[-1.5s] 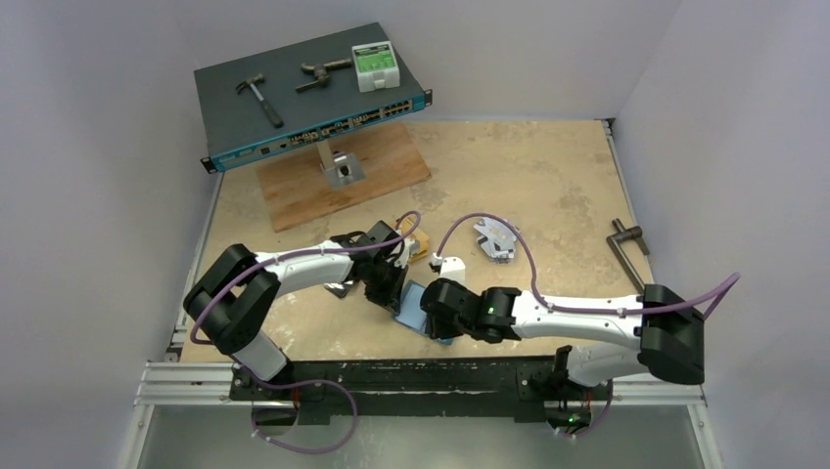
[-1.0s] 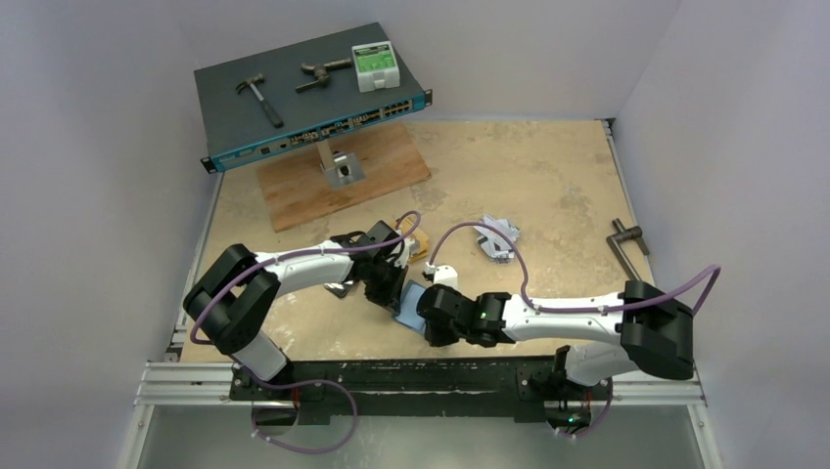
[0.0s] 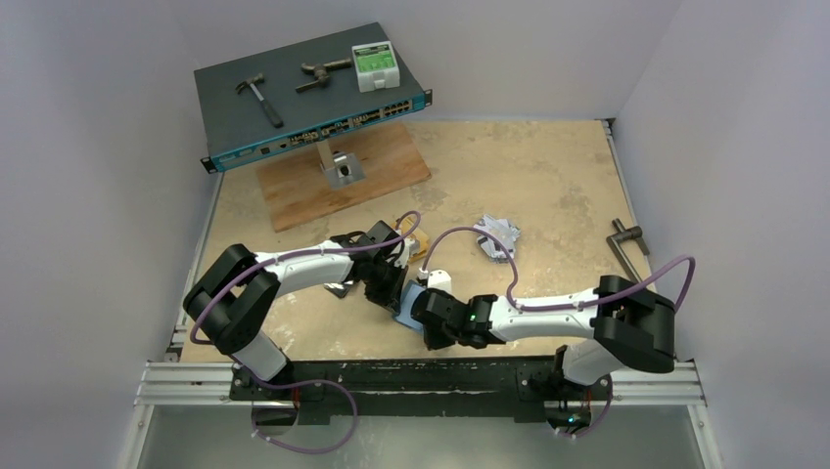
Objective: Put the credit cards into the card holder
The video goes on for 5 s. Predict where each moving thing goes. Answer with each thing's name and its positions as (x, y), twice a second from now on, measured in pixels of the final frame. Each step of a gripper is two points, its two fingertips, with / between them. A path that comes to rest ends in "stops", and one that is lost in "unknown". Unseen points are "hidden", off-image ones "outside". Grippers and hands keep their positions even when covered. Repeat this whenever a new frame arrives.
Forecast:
robot's right gripper: (425, 339)/(427, 338) (418, 329)/(421, 328) (416, 319)/(425, 317) (436, 334)/(446, 333) (437, 330)/(449, 329) (438, 325)/(449, 325) (431, 323)/(442, 323) (433, 319)/(444, 318) (432, 315)/(443, 314) (430, 309)/(441, 308) (421, 339)/(424, 338)

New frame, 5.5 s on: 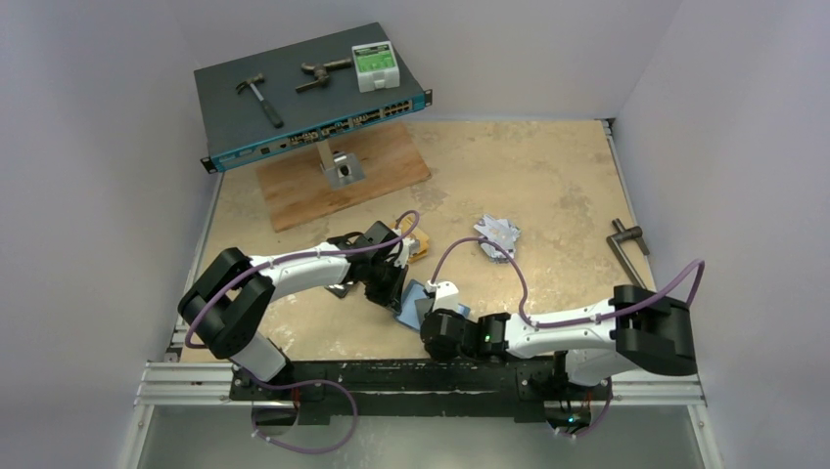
robot's right gripper: (425, 345)/(428, 344) (423, 331)/(425, 331) (413, 324)/(415, 323) (418, 316)/(423, 315) (438, 331)/(447, 330) (435, 327)/(445, 326) (434, 325)/(441, 325) (437, 328)/(439, 327) (437, 303)/(446, 302) (439, 289)/(450, 288) (438, 291)/(448, 290)

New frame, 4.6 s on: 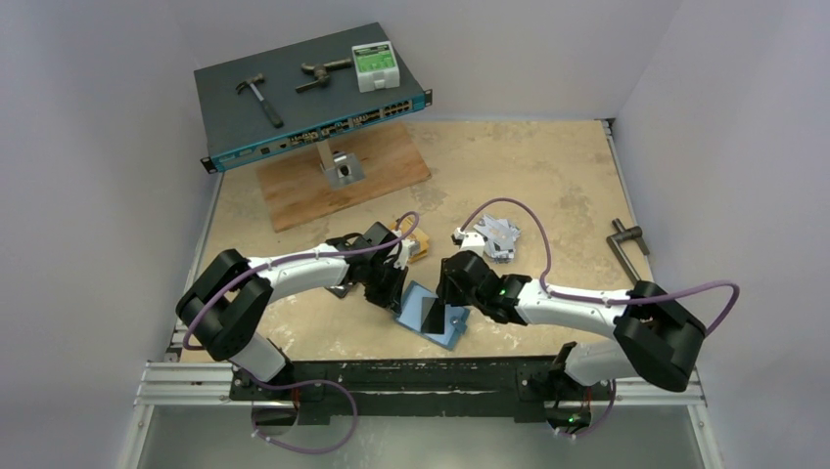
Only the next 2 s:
robot's right gripper: (438, 289)/(449, 289) (438, 295)/(448, 294) (439, 300)/(449, 298) (447, 303)/(458, 302) (435, 311)/(443, 309)

